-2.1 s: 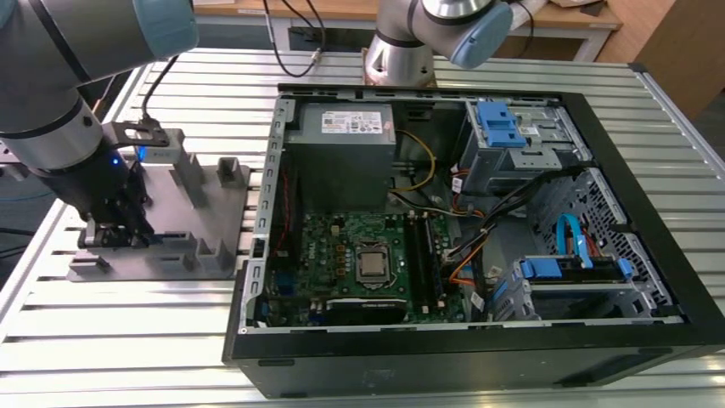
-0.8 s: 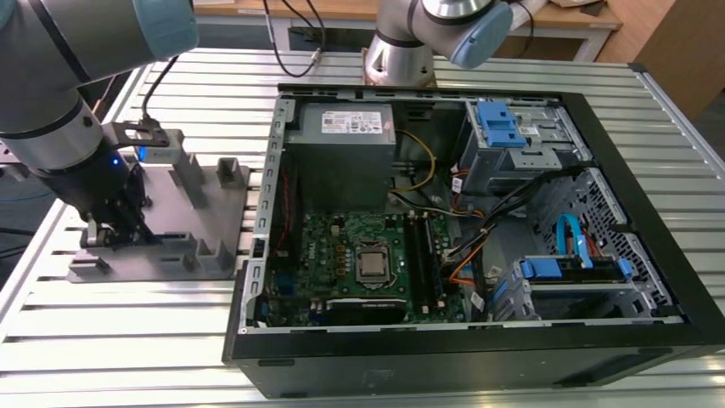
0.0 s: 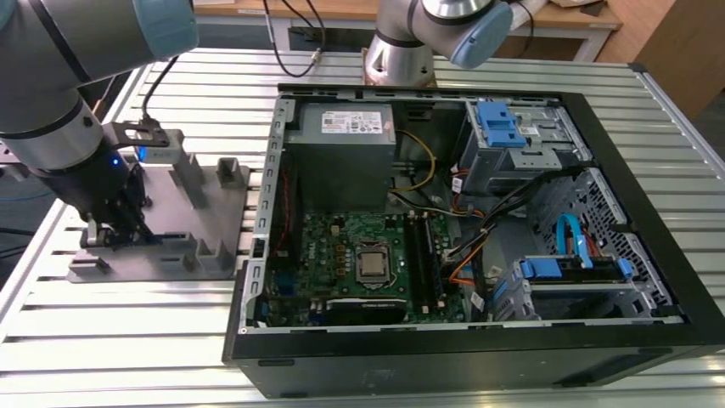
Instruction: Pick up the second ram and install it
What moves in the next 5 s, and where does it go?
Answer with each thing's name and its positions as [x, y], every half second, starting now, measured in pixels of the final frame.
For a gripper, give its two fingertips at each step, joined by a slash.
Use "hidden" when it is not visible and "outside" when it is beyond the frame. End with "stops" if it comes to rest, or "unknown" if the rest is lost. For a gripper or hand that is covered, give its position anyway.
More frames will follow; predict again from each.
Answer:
RAM stick: [135, 240] [132, 238] [128, 235] [125, 232] [123, 228] [121, 225] [118, 220] [114, 214] [110, 209] [107, 204] [102, 197]
gripper: [142, 239]/[142, 242] [141, 237]/[140, 239] [138, 233]/[137, 236] [136, 231]/[135, 233] [134, 228]/[133, 230] [131, 224]/[130, 227] [127, 219]/[126, 222] [123, 214]/[122, 216] [119, 208]/[118, 211] [115, 203]/[113, 205] [110, 197]/[109, 199]

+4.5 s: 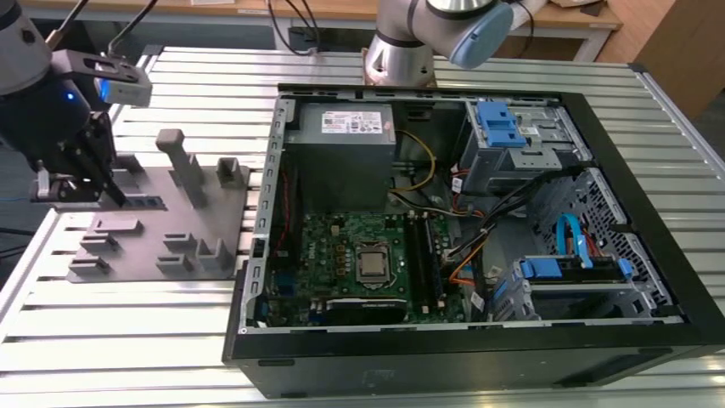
RAM stick: [107, 204] [102, 197] [97, 190] [92, 184] [86, 178] [80, 172] [75, 167] [69, 161] [61, 152] [51, 142] [47, 135]
gripper: [115, 203]/[113, 205] [110, 197]/[109, 199] [105, 190]/[104, 193] [100, 184]/[99, 187] [96, 179]/[95, 181] [91, 172]/[90, 175] [86, 166]/[85, 169] [81, 159]/[79, 162] [74, 150]/[72, 152] [66, 140]/[65, 143] [59, 129]/[57, 132]

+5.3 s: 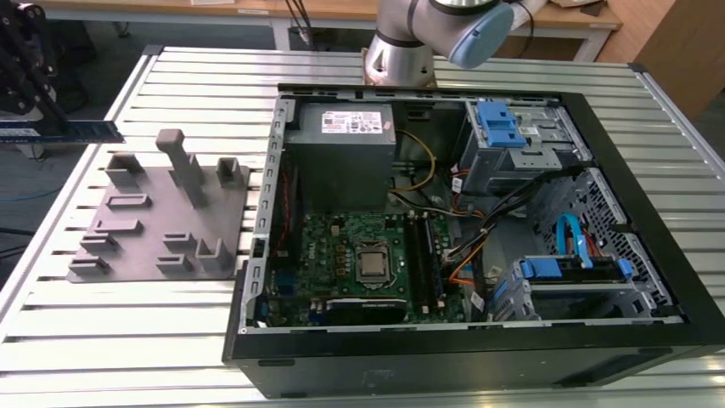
RAM stick: [44, 131] [49, 131] [62, 131] [80, 131] [97, 132] [114, 132] [131, 133] [148, 133] [165, 133] [184, 133] [203, 133]
gripper: [58, 129]/[56, 131] [58, 128]/[57, 131] [75, 129]/[73, 131] [95, 129]/[94, 132] [111, 129]/[109, 132] [127, 130]/[126, 132] [145, 130]/[144, 133] [162, 130]/[161, 133] [179, 130]/[178, 133] [197, 131]/[196, 133] [216, 131]/[215, 134]

